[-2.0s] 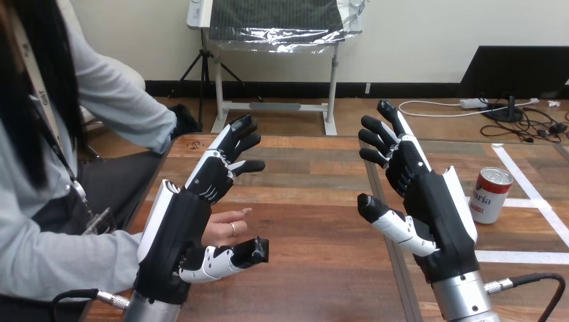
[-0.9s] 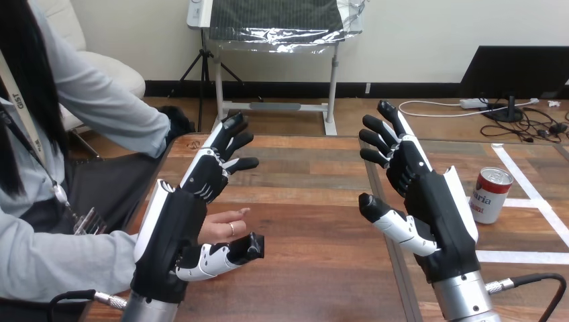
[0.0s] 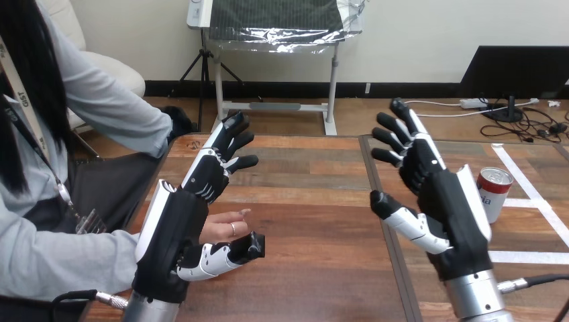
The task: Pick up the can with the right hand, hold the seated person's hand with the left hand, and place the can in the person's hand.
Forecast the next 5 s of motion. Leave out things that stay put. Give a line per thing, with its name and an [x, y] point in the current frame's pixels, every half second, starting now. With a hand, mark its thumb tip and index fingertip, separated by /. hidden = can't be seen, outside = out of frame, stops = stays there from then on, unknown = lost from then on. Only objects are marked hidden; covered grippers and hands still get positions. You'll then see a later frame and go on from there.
right robot hand: [375, 197]/[395, 102] [386, 190]/[409, 96] [396, 180]/[424, 87] [412, 164]/[445, 74] [450, 137]/[491, 54] [480, 115]/[531, 41] [495, 102]/[551, 35] [504, 93]/[562, 35] [509, 96]/[567, 48] [504, 110]/[563, 76] [500, 131]/[557, 106]

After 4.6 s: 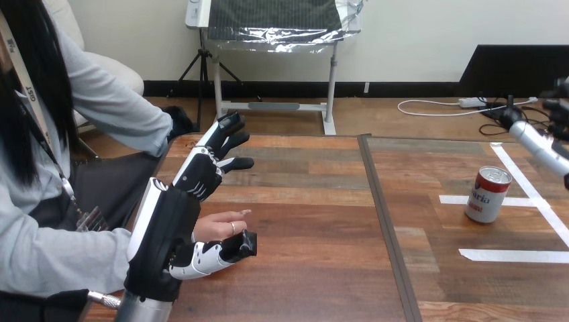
left robot hand: [253, 244]/[236, 116] [253, 244]/[237, 116] [253, 245]/[237, 116] [250, 248]/[236, 117] [248, 250]/[235, 117] [246, 251]/[235, 116] [245, 252]/[234, 116] [244, 253]/[234, 116] [241, 254]/[233, 116] stops
right robot hand: [502, 113]/[562, 83] [500, 136]/[556, 112] [493, 152]/[548, 131] [487, 162]/[541, 143] [483, 169]/[537, 150] [478, 175]/[532, 155] [473, 179]/[525, 159] [465, 183]/[517, 163] [462, 185]/[513, 166] [460, 188]/[511, 169] [459, 189]/[508, 170]

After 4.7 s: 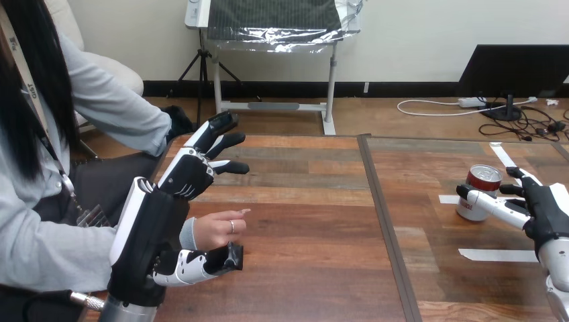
right robot hand: [459, 189]/[509, 170] [459, 189]/[508, 170] [459, 189]/[508, 171] [459, 187]/[511, 170] [460, 186]/[516, 169] [461, 185]/[517, 168] [460, 185]/[516, 168] [455, 184]/[510, 168] [447, 181]/[501, 165] [442, 178]/[496, 160] [440, 176]/[493, 158]

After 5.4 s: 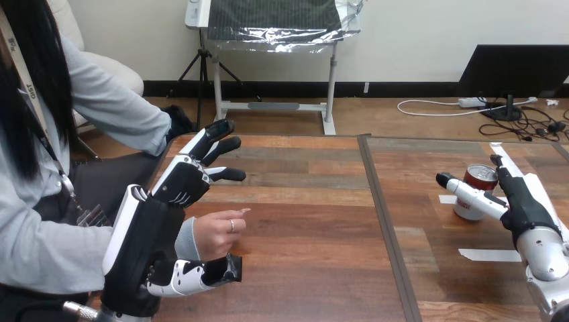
red and white can: [476, 193] [467, 193] [458, 194] [452, 196] [449, 198] [448, 198] [448, 198] [447, 197] [446, 196] stops
right robot hand: [439, 178]/[493, 158] [437, 180]/[496, 151] [436, 184]/[488, 151] [438, 189]/[475, 158] [445, 186]/[473, 165] [445, 186]/[471, 169] [444, 185]/[471, 167] [442, 184]/[472, 164] [440, 185]/[472, 164] [437, 186]/[469, 164] [433, 184]/[465, 163]

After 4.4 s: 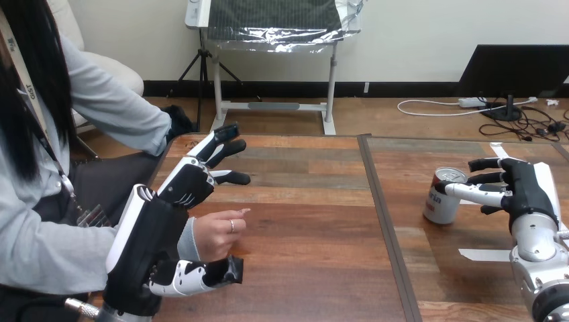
right robot hand: [437, 187]/[469, 165] [434, 184]/[466, 164] [431, 182]/[463, 163] [429, 180]/[461, 162] [429, 177]/[461, 159] [430, 173]/[462, 155] [436, 178]/[468, 158] [442, 183]/[473, 161] [444, 184]/[475, 159] [444, 177]/[477, 151] [441, 171]/[479, 136]

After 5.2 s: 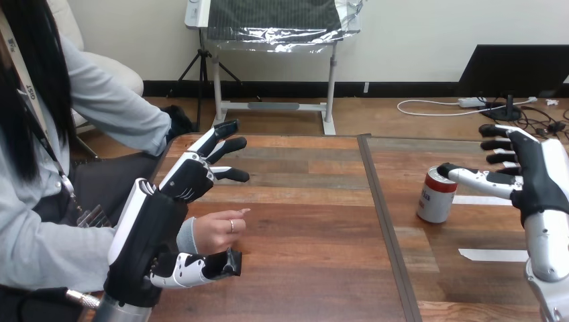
red and white can: [438, 195] [438, 195] [438, 195] [438, 195] [438, 195] [438, 195] [438, 195] [438, 195] [437, 196] [434, 201] [431, 208]
left robot hand: [238, 263]/[236, 125] [239, 263]/[236, 126] [239, 263]/[236, 126] [238, 264]/[235, 126] [238, 264]/[234, 126] [238, 265]/[233, 125] [238, 267]/[232, 124] [238, 270]/[232, 127] [237, 273]/[232, 129] stops
right robot hand: [439, 169]/[480, 130] [431, 160]/[477, 115] [425, 156]/[474, 108] [421, 158]/[469, 111] [416, 160]/[464, 114] [412, 166]/[460, 123] [408, 178]/[455, 140] [404, 185]/[450, 147] [402, 188]/[445, 150] [399, 191]/[441, 152] [397, 195]/[437, 154]

